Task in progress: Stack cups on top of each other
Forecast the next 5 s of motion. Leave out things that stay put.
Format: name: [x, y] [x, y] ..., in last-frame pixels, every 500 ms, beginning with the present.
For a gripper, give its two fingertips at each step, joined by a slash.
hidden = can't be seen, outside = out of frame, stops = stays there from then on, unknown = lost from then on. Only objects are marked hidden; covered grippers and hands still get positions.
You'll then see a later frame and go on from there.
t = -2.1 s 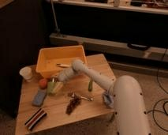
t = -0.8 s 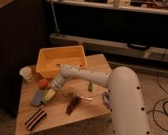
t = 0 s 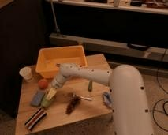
green metal cup: [48, 100] [58, 94] [63, 93] [65, 92] [65, 91] [65, 90] [66, 90] [66, 90] [66, 89] [68, 88] [71, 83]
robot's right gripper: [48, 93]/[48, 92] [48, 83]/[49, 82] [47, 84]/[48, 81] [53, 90]/[54, 79] [57, 95]/[60, 82] [59, 96]/[64, 83] [59, 96]/[64, 83] [59, 96]/[64, 83] [59, 96]/[64, 83] [59, 96]/[63, 82] [58, 94]/[62, 79]

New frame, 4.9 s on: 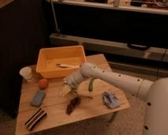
green metal cup: [70, 84] [71, 80] [71, 79] [71, 78] [70, 78] [70, 77] [70, 77] [70, 77] [69, 76] stops
robot's right gripper: [58, 95]/[62, 80] [58, 92]/[63, 78] [63, 93]/[69, 80] [60, 92]/[68, 78] [63, 91]/[70, 77] [68, 92]/[71, 78] [68, 88]/[69, 73] [68, 86]/[68, 71] [67, 85]/[67, 71] stops

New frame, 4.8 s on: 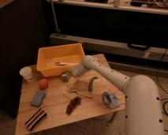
green metal cup: [69, 75] [69, 75] [69, 77] [68, 78] [66, 79] [65, 80] [65, 80] [65, 80] [65, 80] [65, 79] [64, 76]
robot's right gripper: [66, 84]/[67, 71] [66, 84]/[67, 71] [69, 86]/[68, 72] [66, 83]/[66, 74] [62, 80]/[62, 79] [62, 80]/[62, 79] [62, 80]/[62, 79] [62, 80]/[62, 79] [62, 80]/[62, 79] [62, 80]/[62, 79] [62, 77]/[62, 76]

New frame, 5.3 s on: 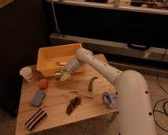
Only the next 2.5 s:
green metal cup: [62, 74] [58, 74] [57, 74] [58, 75] [58, 76] [58, 77]
robot's right gripper: [61, 75]/[61, 74] [57, 75]/[57, 75] [55, 75]/[55, 74] [55, 75]/[55, 75] [56, 79]/[55, 75] [56, 79]/[55, 75]

